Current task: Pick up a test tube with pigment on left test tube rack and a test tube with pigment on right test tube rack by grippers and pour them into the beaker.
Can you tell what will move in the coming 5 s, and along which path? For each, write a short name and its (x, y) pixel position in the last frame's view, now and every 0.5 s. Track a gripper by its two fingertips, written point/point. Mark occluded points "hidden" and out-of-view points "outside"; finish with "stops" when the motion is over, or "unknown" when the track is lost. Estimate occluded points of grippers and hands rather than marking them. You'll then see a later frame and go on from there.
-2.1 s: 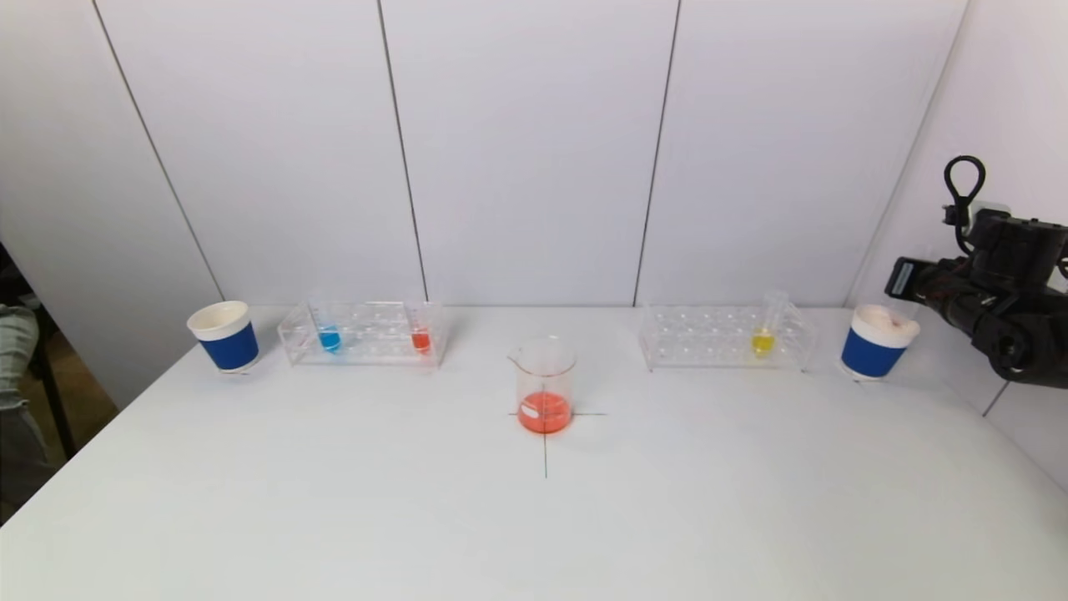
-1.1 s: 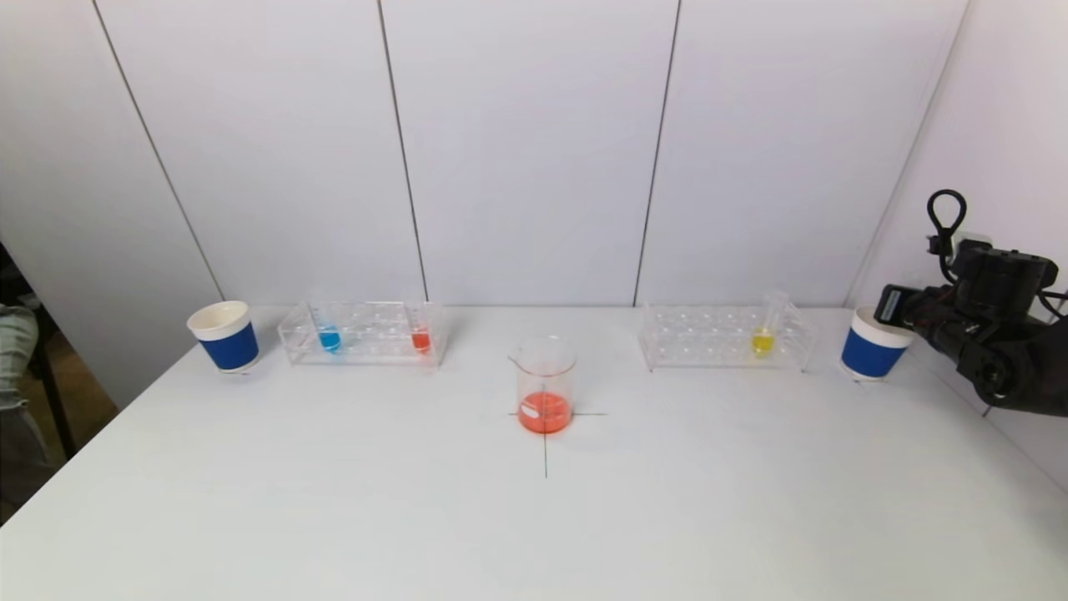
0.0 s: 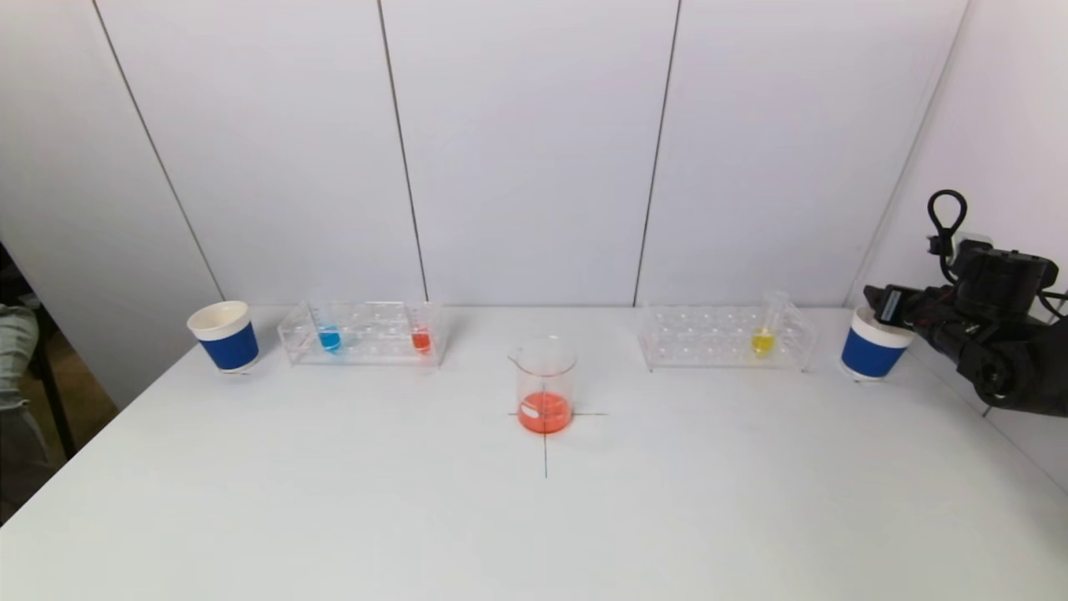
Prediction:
robot's right gripper: (876, 283)/(935, 296) (868, 280)/(944, 297) (872, 254)/(951, 268) (883, 237)/(964, 251) (892, 263)/(980, 276) (948, 346)/(1054, 359) (1030, 450)/outside outside outside outside outside

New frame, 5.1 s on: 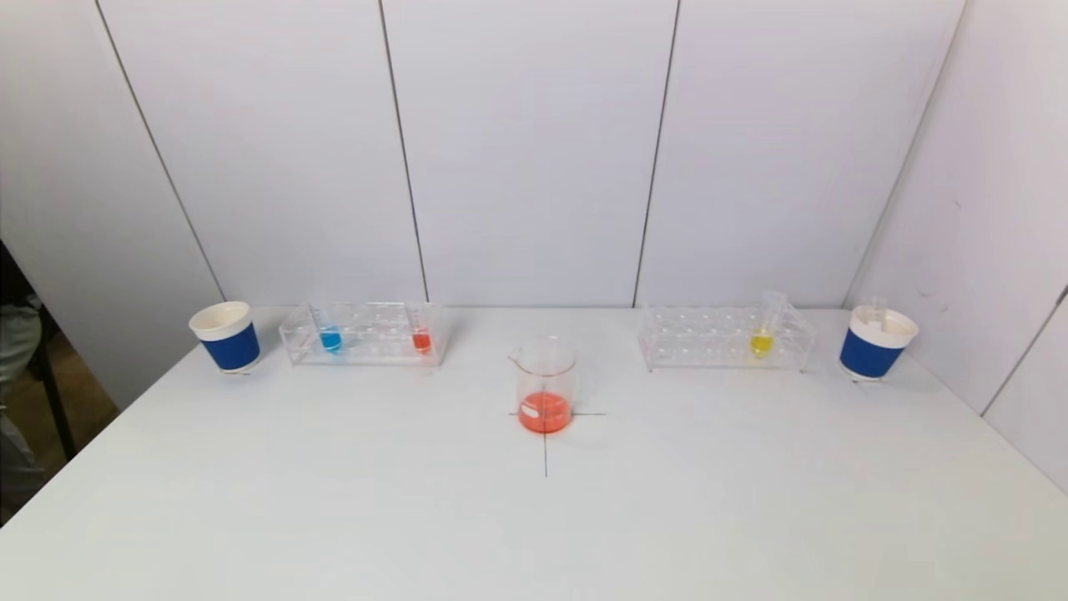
robot's left gripper: outside outside outside outside outside outside outside outside outside outside outside/(53, 279)

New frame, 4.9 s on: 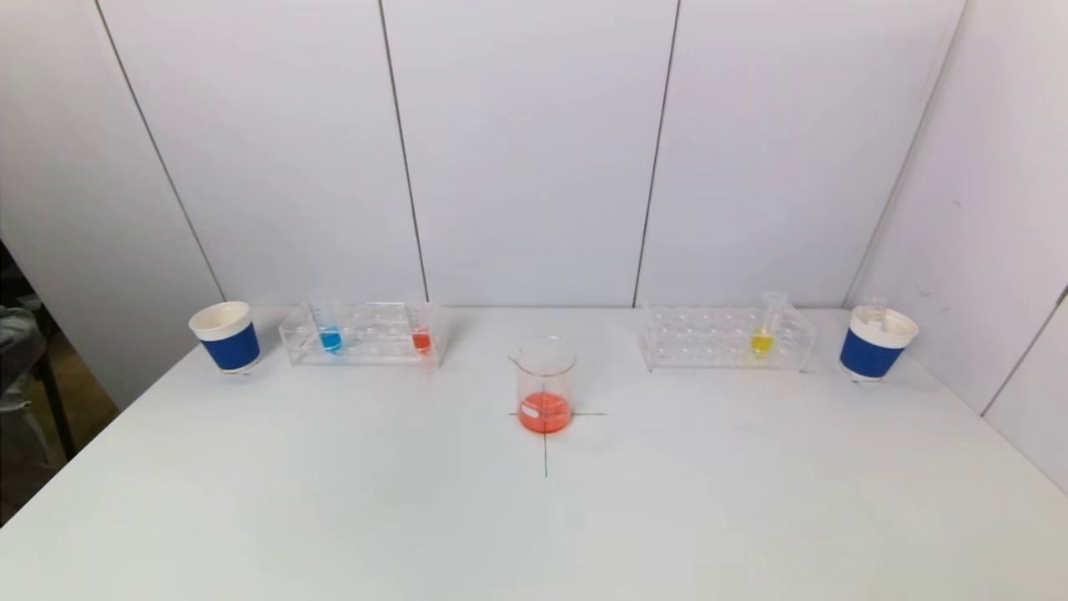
robot's left gripper: outside/(16, 337) (12, 169)/(137, 177) (66, 148)/(157, 151) (121, 185)/(198, 185) (151, 222)/(222, 221) (170, 240)/(238, 241) (179, 266)/(245, 266) (188, 276)/(253, 277) (210, 280)/(273, 289) (239, 301)/(297, 311) (266, 308)/(320, 319)

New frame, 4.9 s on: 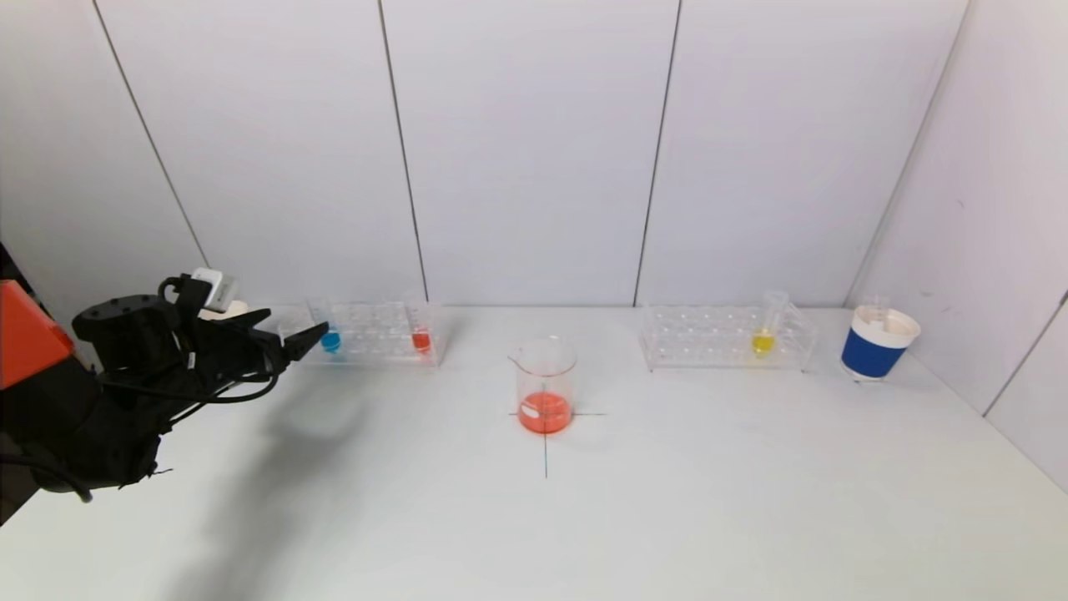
robot's left gripper: (264, 308)/(318, 319) (272, 306)/(325, 317) (277, 305)/(330, 315) (280, 297)/(332, 308) (285, 294)/(337, 305) (284, 294)/(335, 304) (283, 291)/(335, 301) (284, 292)/(335, 301) (287, 291)/(338, 300) stops

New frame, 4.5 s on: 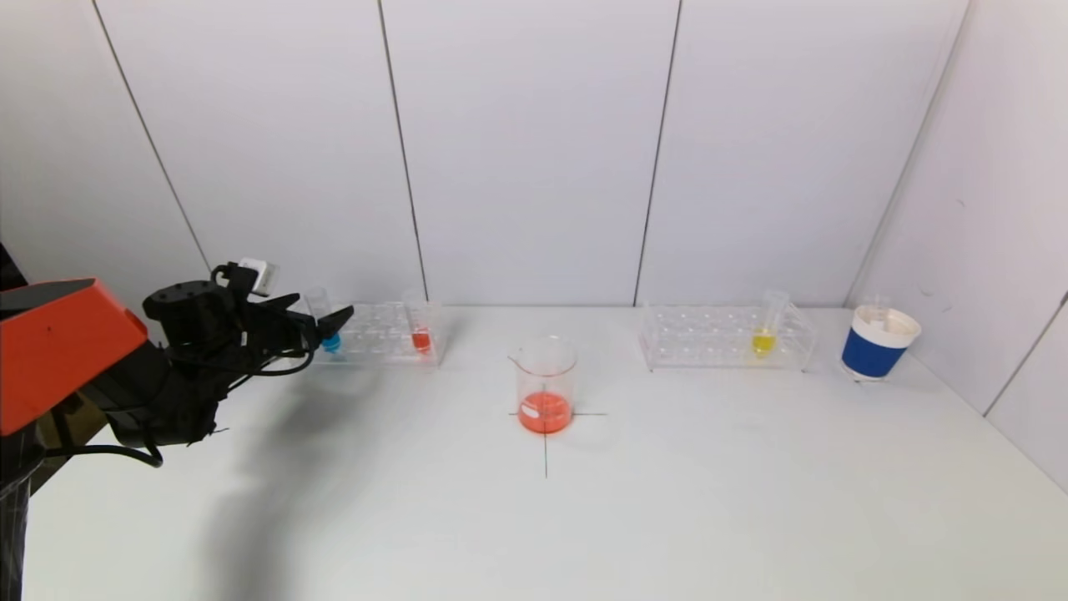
test tube with blue liquid: (325, 326) (325, 326) (325, 326) (324, 322) (324, 322) (324, 322) (319, 311) (314, 296) (300, 255) (291, 193) (315, 159)
robot's left gripper: (294, 292)/(345, 301) (295, 292)/(346, 302) (295, 292)/(345, 302) (307, 294)/(332, 298) (314, 295)/(326, 297) (314, 295)/(326, 297) (313, 291)/(325, 293) (304, 269)/(316, 271) (289, 223)/(302, 225) (277, 155)/(291, 158) (308, 115)/(324, 119)

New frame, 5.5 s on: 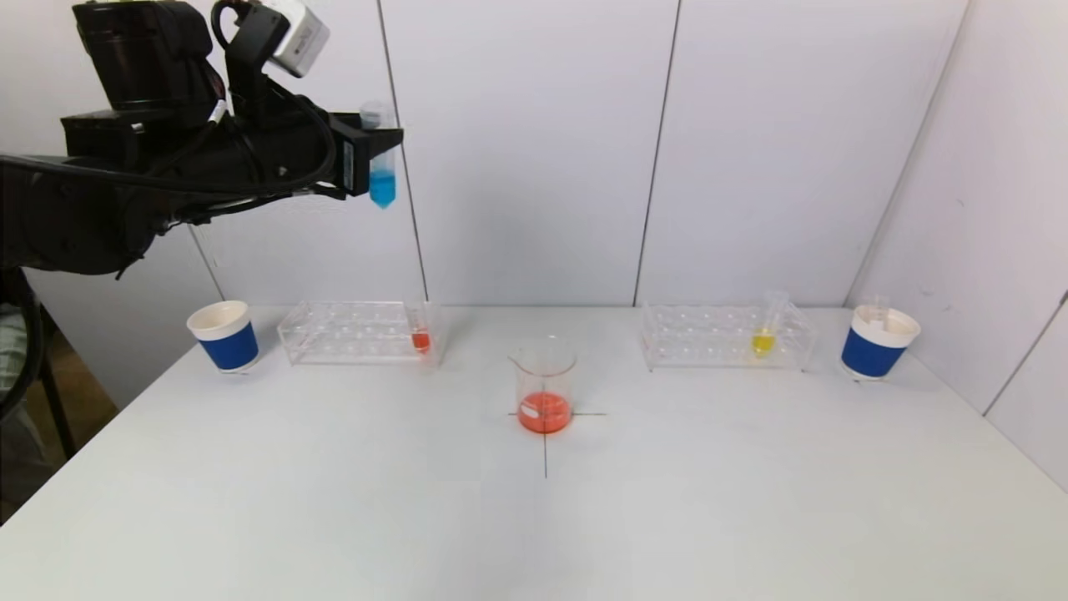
test tube with blue liquid: (381, 155) (420, 183) (431, 204) (449, 225) (476, 249) (493, 275) (504, 292) (512, 306) (508, 312) (504, 319) (497, 319)
robot's left gripper: (374, 110)/(391, 118) (421, 144)/(436, 157) (434, 171)/(447, 187) (459, 188)/(469, 206) (498, 222)/(506, 241) (517, 249)/(522, 268) (533, 266)/(538, 285) (543, 279)/(546, 298) (540, 292)/(542, 311) (537, 302)/(538, 321) (528, 302)/(529, 319)

